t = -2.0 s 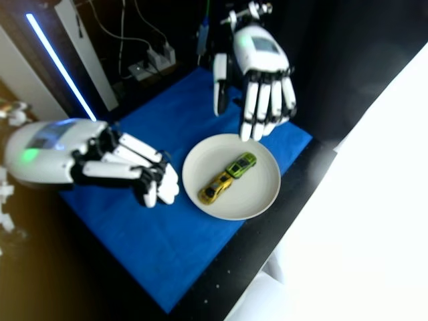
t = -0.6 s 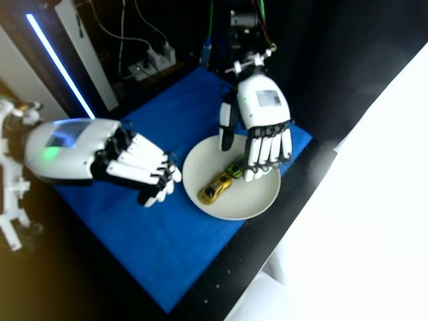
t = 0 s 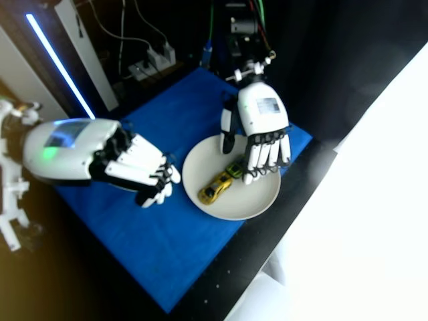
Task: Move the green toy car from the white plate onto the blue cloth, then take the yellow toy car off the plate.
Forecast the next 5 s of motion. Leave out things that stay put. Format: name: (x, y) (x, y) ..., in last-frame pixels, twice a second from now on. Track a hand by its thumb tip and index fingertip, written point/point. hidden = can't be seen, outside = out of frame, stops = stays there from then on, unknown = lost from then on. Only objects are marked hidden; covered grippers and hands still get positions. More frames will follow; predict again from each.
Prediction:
green toy car: (241, 165) (239, 164) (240, 162) (238, 159) (227, 142) (212, 123) (198, 103) (191, 106) (187, 111) stops
left robot hand: (148, 165)/(177, 181) (148, 164)/(177, 180) (148, 163)/(177, 179) (147, 162)/(176, 178) (148, 161)/(177, 177) (149, 160)/(177, 176) (150, 159)/(178, 175) (164, 165)/(191, 177) (190, 170)/(217, 178) (211, 173)/(238, 183) (214, 175)/(235, 185)
right robot hand: (226, 152)/(247, 183) (229, 154)/(245, 182) (231, 157)/(245, 176) (229, 155)/(245, 173) (218, 140)/(232, 156) (204, 122)/(216, 135) (191, 104)/(200, 115) (184, 92)/(210, 111) (184, 85)/(221, 110) (186, 87)/(218, 112) (187, 89)/(217, 112)

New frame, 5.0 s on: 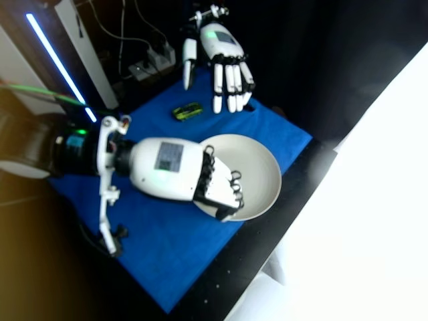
yellow toy car: hidden (216, 189) hidden hidden hidden (219, 196) hidden hidden hidden (139, 159) (141, 154)
left robot hand: (214, 175)/(235, 185) (218, 176)/(241, 187) (220, 177)/(241, 188) (222, 177)/(241, 189) (219, 180)/(232, 192) (218, 182)/(228, 194) (212, 179)/(225, 191) (194, 169)/(210, 181) (161, 152)/(177, 164) (141, 147)/(156, 158) (123, 145)/(144, 155)
right robot hand: (187, 89)/(217, 112) (188, 90)/(216, 112) (188, 90)/(216, 111) (189, 90)/(217, 110) (189, 90)/(216, 110) (191, 90)/(216, 110) (200, 92)/(211, 99) (203, 93)/(211, 96) (199, 92)/(219, 107) (203, 92)/(213, 97) (206, 87)/(214, 89)

